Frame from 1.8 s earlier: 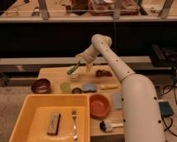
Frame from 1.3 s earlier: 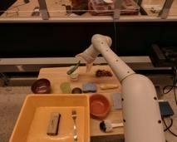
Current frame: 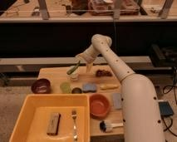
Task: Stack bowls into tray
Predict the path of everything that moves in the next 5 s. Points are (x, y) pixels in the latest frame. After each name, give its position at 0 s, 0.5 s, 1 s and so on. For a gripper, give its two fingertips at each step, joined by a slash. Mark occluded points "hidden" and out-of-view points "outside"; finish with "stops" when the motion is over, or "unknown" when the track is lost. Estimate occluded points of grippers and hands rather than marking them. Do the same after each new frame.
robot's right gripper: (86, 71)/(76, 58) (89, 70)/(78, 57) (94, 81)/(81, 66) (101, 95)/(88, 78) (104, 97)/(91, 80) (111, 101)/(98, 83) (111, 103)/(98, 87) (112, 104)/(97, 90) (112, 106)/(97, 92) (111, 111)/(96, 100) (111, 115)/(96, 104)

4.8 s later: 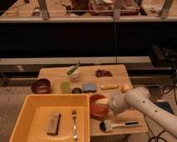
red bowl: (99, 106) (99, 106) (102, 103) (107, 99) (113, 90) (106, 69) (94, 57) (89, 55) (83, 54) (65, 53) (49, 60)
robot's right gripper: (111, 114)/(96, 103) (109, 113)/(97, 103) (106, 107)/(102, 104) (113, 104)/(112, 102) (120, 96)/(118, 94) (113, 76)/(111, 74) (97, 62)/(95, 60) (97, 62)/(95, 60) (94, 59)/(92, 57) (76, 58)/(74, 57) (58, 61)/(56, 60)

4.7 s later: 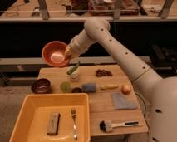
red bowl: (56, 54) (45, 65) (39, 69) (34, 73) (36, 75) (36, 77) (35, 79) (35, 81) (37, 81) (39, 84) (41, 86)
robot's right gripper: (68, 58)/(65, 57) (55, 65)/(52, 65) (51, 70)/(49, 70) (46, 73)/(43, 73) (48, 76)/(45, 75) (47, 76)/(45, 75) (46, 79)/(44, 78) (45, 81)/(43, 81) (51, 82)/(40, 81) (56, 82)/(38, 79) (56, 82)/(38, 78)

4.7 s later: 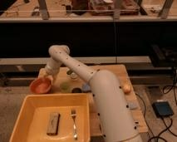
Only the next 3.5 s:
robot's right gripper: (56, 82)/(38, 79) (56, 82)/(38, 78) (55, 80)/(37, 79) (55, 79)/(37, 80) (54, 82)/(37, 83) (54, 84)/(38, 84) (50, 86)/(43, 87) (49, 84)/(48, 84)

